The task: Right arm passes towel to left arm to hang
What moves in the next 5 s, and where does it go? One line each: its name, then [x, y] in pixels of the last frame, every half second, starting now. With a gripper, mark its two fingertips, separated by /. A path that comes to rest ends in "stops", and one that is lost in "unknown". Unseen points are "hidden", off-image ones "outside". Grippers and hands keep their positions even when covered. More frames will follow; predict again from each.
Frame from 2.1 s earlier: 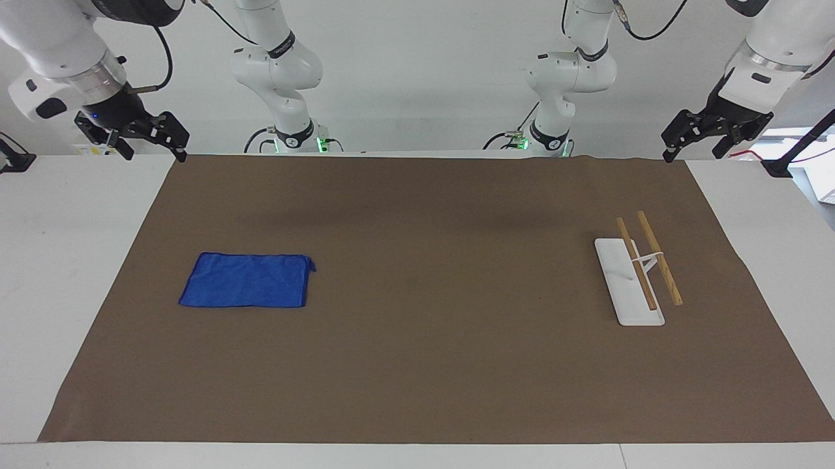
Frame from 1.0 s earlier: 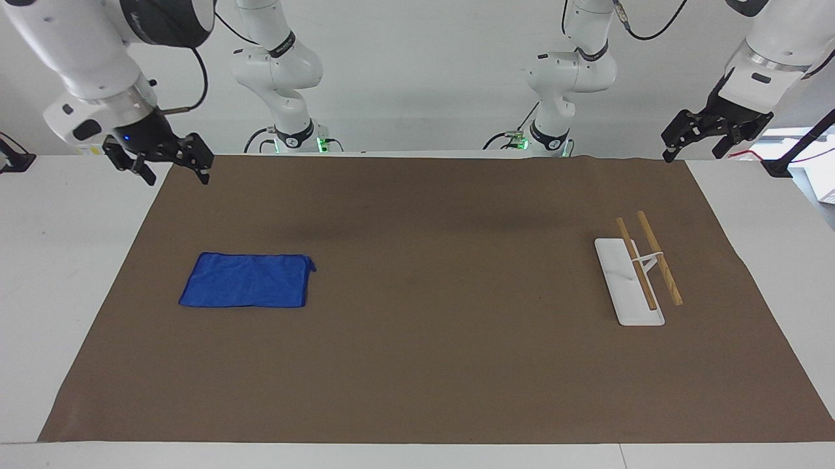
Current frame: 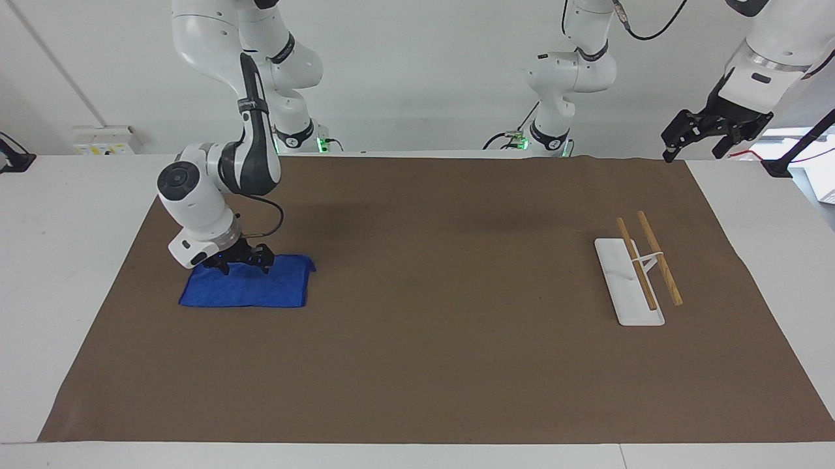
blue towel: [247, 280] [247, 280] [248, 280] [248, 281] [289, 277] [366, 253] [443, 235] [475, 225] stops
robot's left gripper: [670, 158]/[716, 154] [670, 158]/[716, 154] [670, 158]/[717, 154] [679, 156]/[721, 147] [679, 147]/[719, 136] [647, 198]/[673, 178] [562, 239]/[581, 216] [532, 242]/[546, 223] [501, 233]/[516, 216] stops
robot's right gripper: [226, 273]/[262, 272] [230, 277]/[263, 276] [235, 276]/[264, 274] [248, 276]/[250, 276] [272, 264]/[275, 263] [365, 238]/[366, 239] [452, 223]/[453, 224] [472, 214]/[473, 215] stops

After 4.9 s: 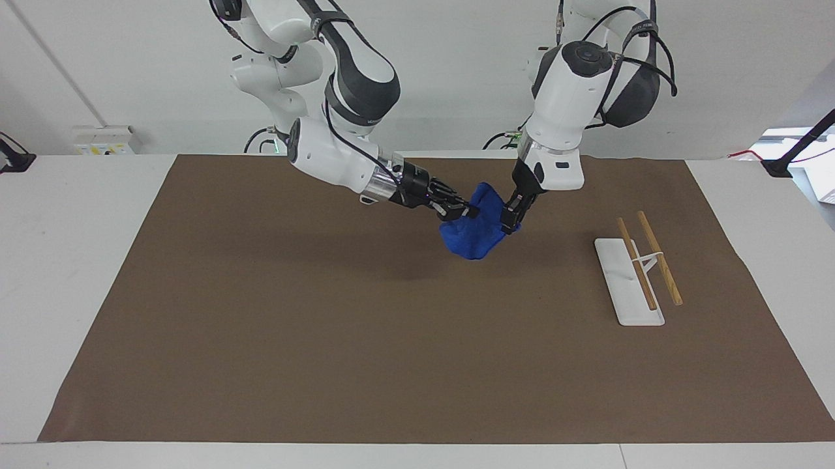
blue towel: [478, 223] [484, 222] [491, 240] [496, 249] [542, 252] [617, 263] [666, 269] [675, 266] [659, 266] [666, 267] [665, 268]
robot's left gripper: [507, 233]/[517, 221] [511, 230]/[514, 227] [515, 230]/[515, 229] [516, 230]/[516, 229] [546, 232]/[546, 231] [660, 247]/[660, 246] [741, 254]/[741, 253] [727, 250]/[727, 249] [699, 253]/[699, 252] [713, 257]/[713, 256] [712, 260]/[712, 259]
robot's right gripper: [475, 212]/[476, 213] [480, 210]/[480, 212] [477, 208]/[482, 214] [422, 226]/[451, 236] [312, 246]/[352, 249] [209, 208]/[257, 212] [156, 158]/[204, 163] [169, 161]/[218, 164] stops

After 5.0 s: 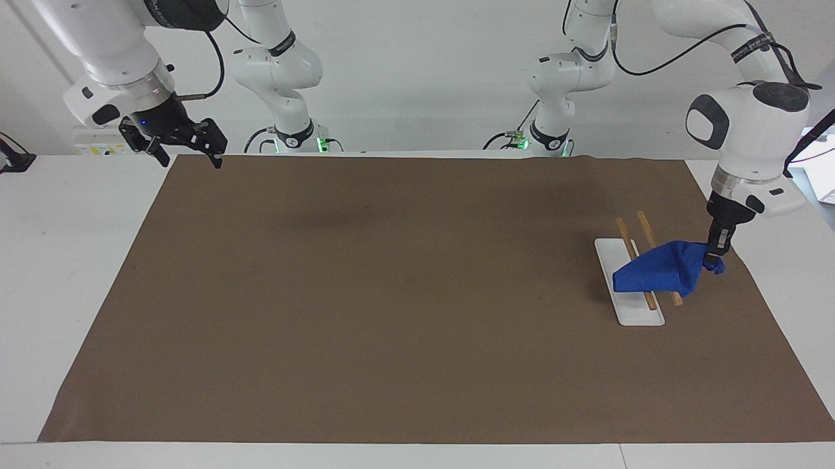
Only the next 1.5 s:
blue towel: [665, 268] [660, 270] [653, 274] [650, 275]
robot's left gripper: [711, 260]/[711, 259] [700, 263]/[700, 262] [708, 267]/[712, 248] [704, 225]/[722, 200]
robot's right gripper: [169, 163]/[217, 165] [158, 160]/[206, 161] [142, 156]/[190, 157] [145, 156]/[193, 156]

